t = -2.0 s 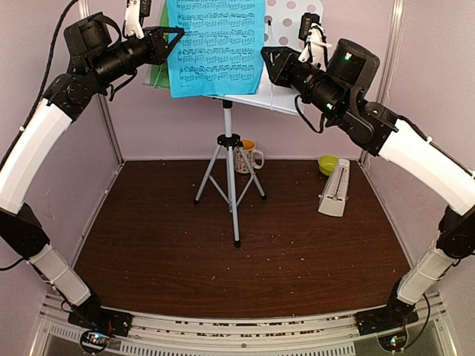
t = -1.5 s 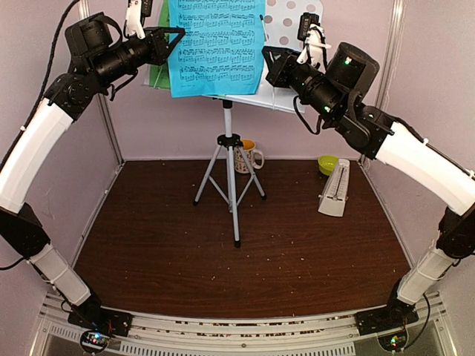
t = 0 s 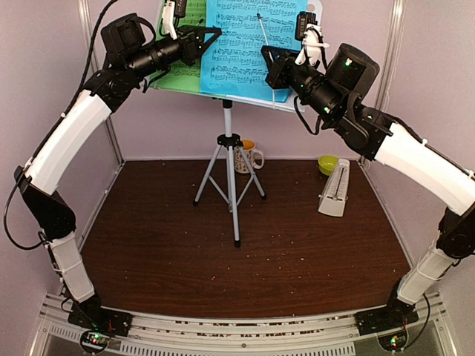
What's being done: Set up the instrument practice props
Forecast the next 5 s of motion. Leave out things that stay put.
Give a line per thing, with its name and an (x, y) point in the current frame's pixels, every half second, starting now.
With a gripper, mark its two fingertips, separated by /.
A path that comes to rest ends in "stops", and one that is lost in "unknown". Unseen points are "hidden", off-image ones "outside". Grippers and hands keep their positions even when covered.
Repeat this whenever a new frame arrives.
blue sheet music: (251, 47) (257, 48) (263, 49) (268, 50) stops
left gripper: (221, 32)/(220, 30) (227, 33)/(225, 31) (232, 34)/(231, 32) (237, 37)/(235, 34) (238, 41)/(232, 36) (229, 45)/(216, 38) (209, 73)/(190, 64) (189, 101)/(163, 91) (186, 124)/(158, 116) (186, 132)/(158, 126) (187, 134)/(160, 128)
right gripper: (262, 49)/(266, 47) (262, 49)/(266, 47) (262, 49)/(266, 47) (262, 49)/(267, 47) (261, 49)/(267, 47) (266, 52)/(274, 52) (300, 70)/(305, 83) (333, 87)/(336, 114) (336, 136)/(344, 147) (326, 158)/(341, 164) (328, 167)/(345, 170)

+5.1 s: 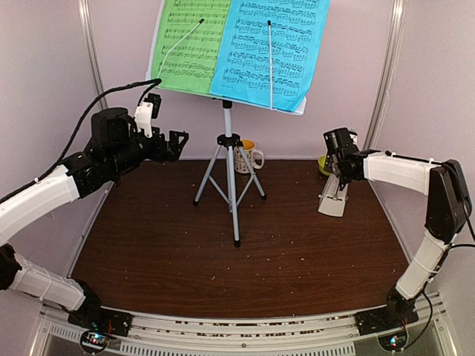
white metronome: (335, 190) (335, 192) (324, 201) (311, 212) (288, 230) (280, 242) (279, 239) (284, 233) (288, 229) stops
clear plastic metronome cover: (337, 181) (338, 183) (330, 193) (320, 204) (301, 221) (294, 234) (291, 231) (294, 226) (297, 222) stops
left gripper: (188, 135)/(160, 129) (188, 137)/(161, 131) (201, 163)/(178, 153) (217, 196)/(198, 180) (243, 248)/(233, 223) (248, 261)/(241, 235) (251, 262)/(244, 238) (263, 265)/(254, 239) (272, 260)/(262, 234) (276, 256)/(265, 231) (277, 254)/(267, 231)
right gripper: (329, 170)/(346, 172) (331, 173)/(346, 175) (324, 179)/(336, 178) (315, 185)/(322, 180) (292, 201)/(303, 193) (285, 215)/(295, 206) (283, 212)/(294, 204) (288, 206)/(299, 200) (293, 202)/(305, 197) stops

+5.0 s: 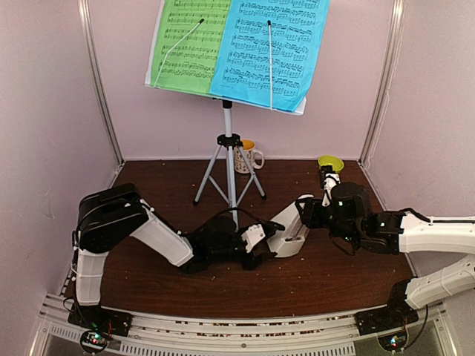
white metronome: (289, 229) (285, 232) (278, 237) (278, 235) (280, 231) (270, 232) (263, 233) (264, 233) (264, 231) (266, 223) (269, 216)
clear plastic metronome cover: (299, 222) (293, 225) (284, 229) (286, 227) (284, 222) (271, 223) (261, 225) (261, 224) (261, 222) (263, 215) (265, 207)
left gripper: (278, 254)/(267, 231) (272, 253)/(261, 229) (264, 245)/(254, 221) (266, 233)/(257, 211) (264, 220)/(258, 202) (266, 220)/(252, 206) (275, 220)/(255, 209) (283, 218)/(263, 206) (283, 215)/(263, 204) (287, 210)/(266, 199) (291, 204)/(269, 193)
right gripper: (295, 202)/(307, 197) (292, 195)/(303, 201) (302, 188)/(310, 209) (310, 209)/(316, 223) (300, 228)/(304, 236) (285, 238)/(290, 243) (282, 235)/(291, 246) (296, 225)/(308, 245) (300, 228)/(310, 248) (295, 227)/(307, 248) (289, 225)/(301, 246)

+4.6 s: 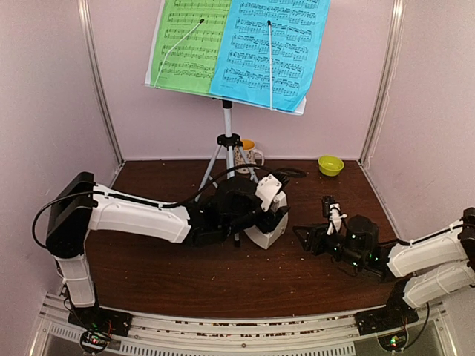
white metronome: (267, 220) (270, 214) (273, 208) (274, 206) (274, 206) (276, 207) (280, 208) (279, 212) (276, 220) (276, 232) (277, 238)
clear plastic metronome cover: (263, 211) (266, 206) (269, 200) (270, 198) (270, 198) (271, 200) (272, 203) (272, 205) (271, 212) (272, 223) (274, 229)
left gripper: (289, 208)/(267, 197) (291, 203)/(270, 192) (294, 196)/(273, 186) (295, 194)/(274, 184) (295, 194)/(274, 184) (294, 195)/(274, 185) (294, 198)/(274, 188) (294, 201)/(274, 191) (293, 208)/(275, 198) (296, 220)/(277, 208) (299, 228)/(279, 214)
right gripper: (293, 228)/(306, 248) (288, 224)/(299, 245) (287, 222)/(298, 244) (286, 221)/(297, 242) (285, 221)/(294, 239) (290, 219)/(298, 233) (295, 218)/(299, 223) (294, 221)/(299, 225) (299, 223)/(305, 231) (309, 216)/(317, 234) (310, 211)/(318, 234)

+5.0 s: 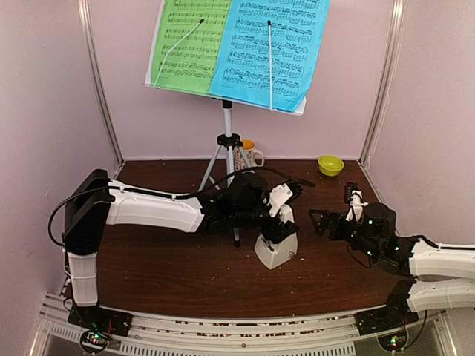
clear plastic metronome cover: (274, 229) (274, 229) (274, 229) (274, 229) (274, 229) (273, 229) (255, 229) (224, 230) (193, 230) (181, 230) (178, 229)
left gripper: (299, 228)/(279, 214) (288, 222)/(273, 215) (284, 219)/(272, 215) (285, 218)/(273, 214) (286, 217)/(273, 213) (284, 217)/(272, 213) (266, 215)/(255, 213) (235, 212)/(224, 212) (204, 209)/(194, 210) (191, 207)/(185, 201) (183, 203)/(180, 192)
right gripper: (310, 211)/(318, 234) (294, 206)/(309, 226) (285, 200)/(301, 217) (282, 200)/(296, 213) (282, 203)/(293, 213) (283, 203)/(293, 213) (282, 202)/(293, 213) (281, 201)/(292, 212) (279, 200)/(292, 212) (279, 197)/(294, 211) (285, 191)/(303, 208)

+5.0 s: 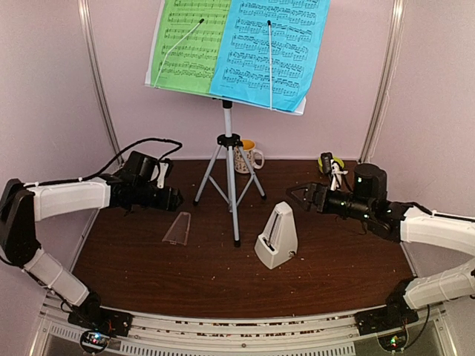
white metronome: (277, 238) (276, 238) (271, 234) (262, 227) (262, 227) (262, 227) (263, 227) stops
left gripper: (182, 202)/(180, 192) (189, 197)/(185, 190) (198, 197)/(193, 192) (206, 204)/(201, 199) (209, 203)/(203, 198) stops
right gripper: (286, 191)/(305, 208) (292, 225)/(301, 235) (290, 235)/(294, 242) (277, 211)/(286, 219) (276, 215)/(292, 233) (261, 211)/(279, 231) (265, 209)/(277, 224) (270, 209)/(276, 217) (272, 210)/(278, 217) (280, 210)/(286, 220) (310, 211)/(317, 226)

